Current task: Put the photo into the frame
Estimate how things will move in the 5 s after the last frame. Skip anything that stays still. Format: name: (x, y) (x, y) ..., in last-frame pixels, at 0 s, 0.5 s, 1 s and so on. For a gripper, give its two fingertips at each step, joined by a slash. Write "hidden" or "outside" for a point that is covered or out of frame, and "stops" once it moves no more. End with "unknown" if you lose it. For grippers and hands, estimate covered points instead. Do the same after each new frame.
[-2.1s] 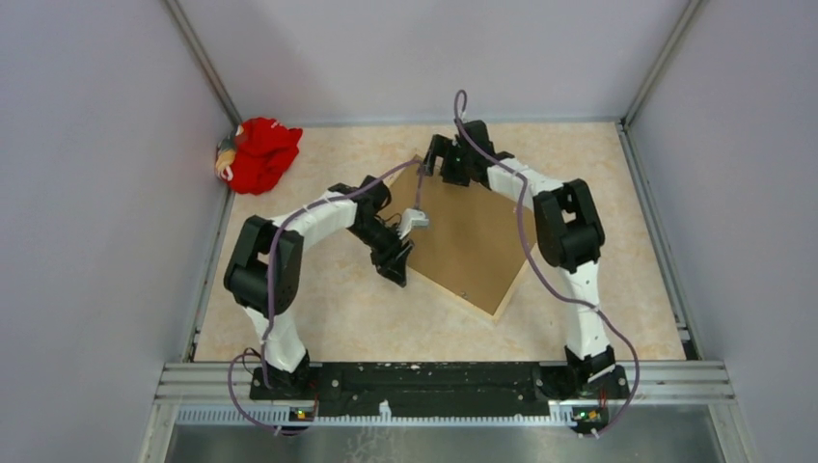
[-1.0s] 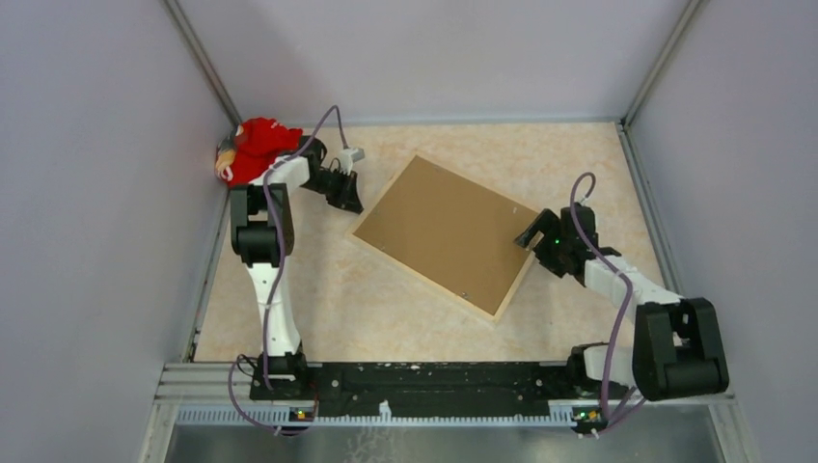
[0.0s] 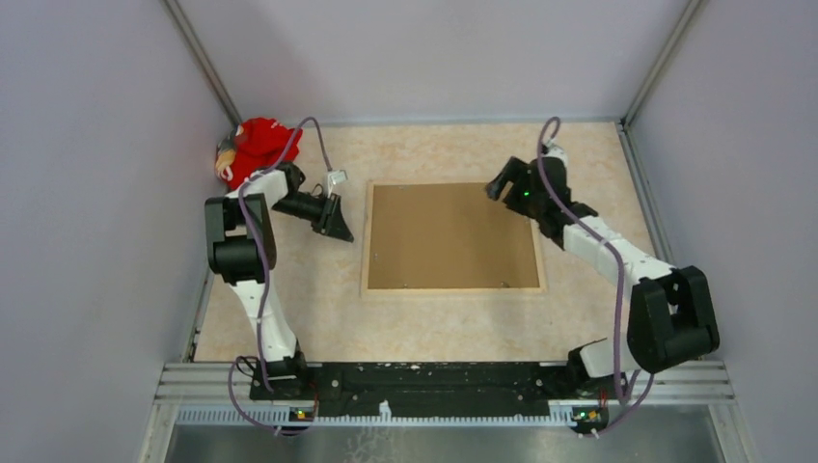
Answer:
robot's right gripper: (488, 188)/(511, 199) (395, 251)/(415, 253) (369, 256)/(387, 258) (360, 257)/(377, 258) (357, 256)/(374, 258) (355, 255)/(373, 258) (354, 253)/(372, 257) (363, 256)/(381, 260) (355, 254)/(373, 258) stops

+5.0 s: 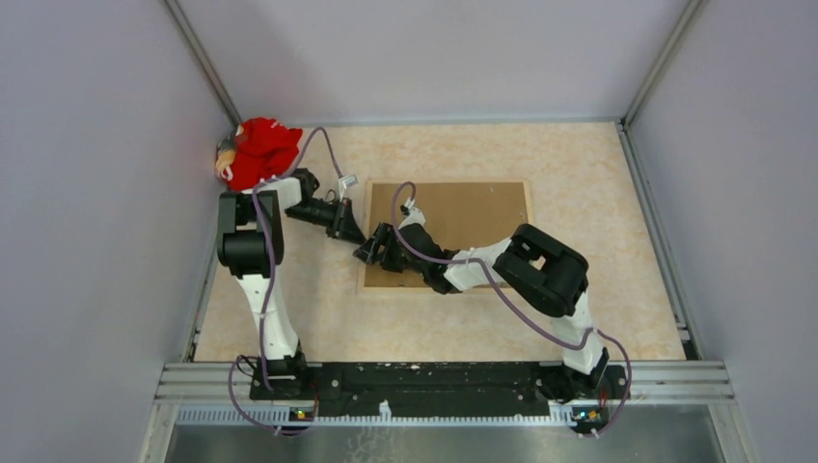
robot's left gripper: (367, 243)/(367, 243) (360, 244)/(360, 244) (362, 249)/(363, 248) (363, 249)/(363, 249) (364, 249)/(364, 249) (364, 249)/(364, 249) (359, 252)/(360, 252) (371, 271)/(372, 272) (395, 305)/(397, 308) (384, 263)/(385, 272) (340, 227)/(343, 228)
robot's right gripper: (355, 253)/(373, 257) (356, 253)/(374, 258) (356, 253)/(374, 258) (355, 253)/(373, 258) (351, 252)/(369, 256) (350, 251)/(370, 255) (466, 169)/(492, 184) (514, 196)/(541, 213) (467, 155)/(492, 167) (458, 160)/(486, 169) (416, 205)/(442, 209)

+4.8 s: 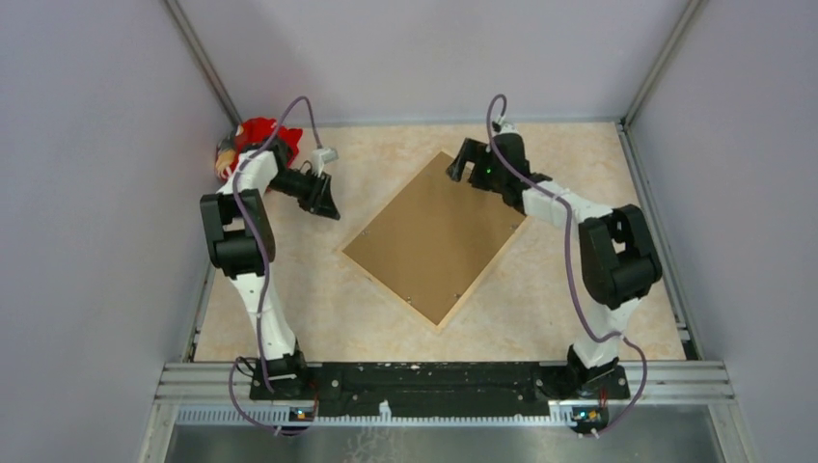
wooden picture frame: (437, 237) (446, 244) (456, 250) (460, 252) (460, 252) (460, 252) (460, 252) (460, 252) (460, 252) (466, 258) (468, 260)
robot's left gripper: (338, 215)/(341, 217) (352, 240)/(352, 240) (366, 281)/(367, 281) (376, 272)/(377, 273) (378, 272)/(378, 272) (378, 272)/(378, 272) (378, 273)/(378, 273) (378, 260)/(378, 261) (381, 249)/(382, 249) (395, 288)/(395, 289) (375, 242)/(377, 243)
robot's right gripper: (447, 172)/(475, 179) (381, 233)/(403, 235) (386, 259)/(407, 265) (374, 274)/(394, 280) (369, 267)/(389, 275) (370, 264)/(390, 272) (367, 264)/(386, 272) (397, 229)/(418, 240) (512, 207)/(537, 227) (509, 200)/(532, 220) (492, 179)/(517, 194)

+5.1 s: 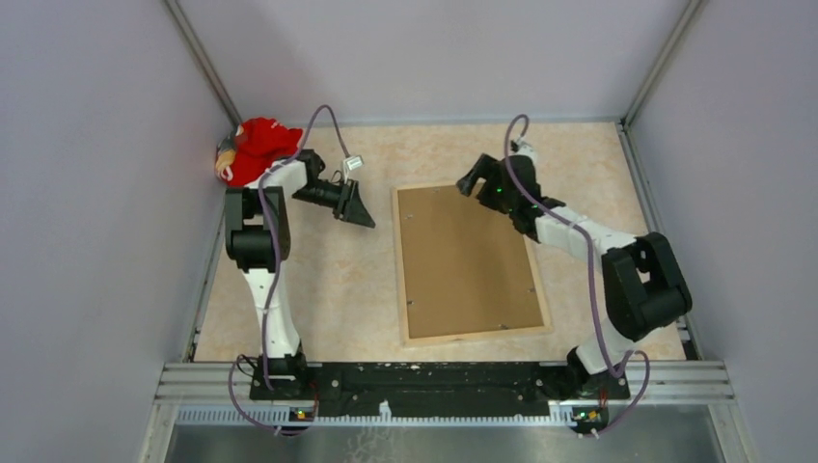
robot's left gripper: (374, 224)/(376, 225) (392, 228)/(393, 227) stops
robot's right gripper: (460, 183)/(484, 194) (394, 213)/(416, 222) (386, 214)/(405, 224) (390, 213)/(408, 224) (396, 209)/(414, 221) (395, 207)/(414, 218) (392, 203)/(410, 214) (390, 204)/(408, 213) stops

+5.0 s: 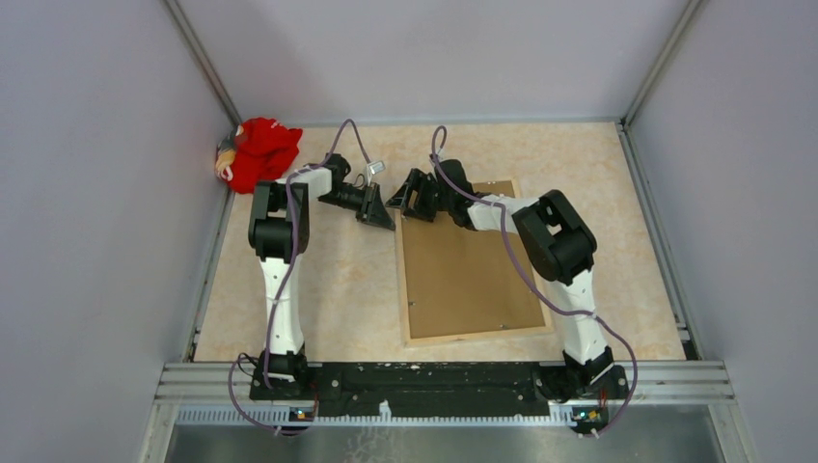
robot's left gripper: (396, 227)/(396, 227) (396, 227)/(396, 227) (396, 227)/(396, 227) (396, 229)/(397, 228) (387, 233)/(388, 233) (383, 182)/(386, 183) (406, 179)/(410, 181) (408, 187)/(410, 188) (406, 190)/(407, 190) (406, 188)/(408, 189) (391, 193)/(392, 193)
robot's right gripper: (387, 206)/(403, 213) (386, 206)/(402, 214) (386, 208)/(402, 214) (385, 211)/(402, 217) (392, 192)/(414, 199) (439, 192)/(460, 204) (515, 188)/(539, 208) (521, 211)/(546, 233) (492, 305)/(518, 321) (492, 337)/(521, 351) (494, 302)/(522, 317)

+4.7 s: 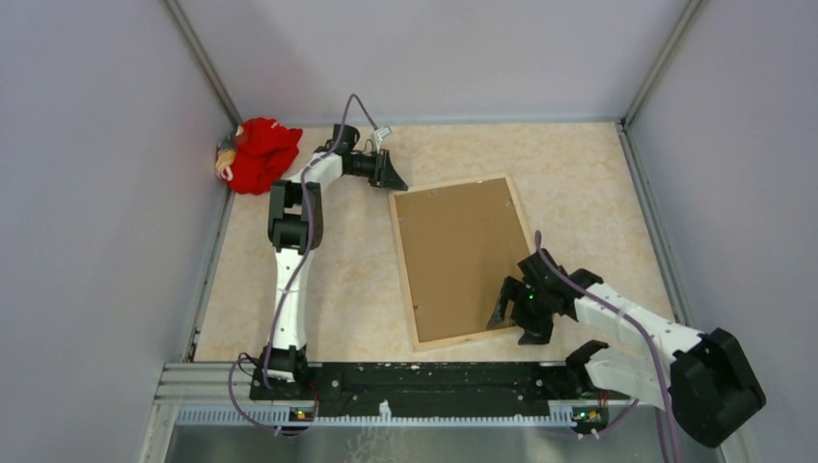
wooden picture frame: (469, 258) (456, 246) (459, 240) stops
robot's left gripper: (406, 189)/(408, 189) (372, 210)/(373, 210) (365, 248)/(367, 249) (373, 234)/(374, 234) stops
robot's right gripper: (490, 324)/(518, 339) (504, 275)/(531, 291) (520, 225)/(548, 239) (465, 201)/(489, 213) (381, 212)/(401, 220) (375, 214)/(393, 223) (372, 215)/(389, 223) stops

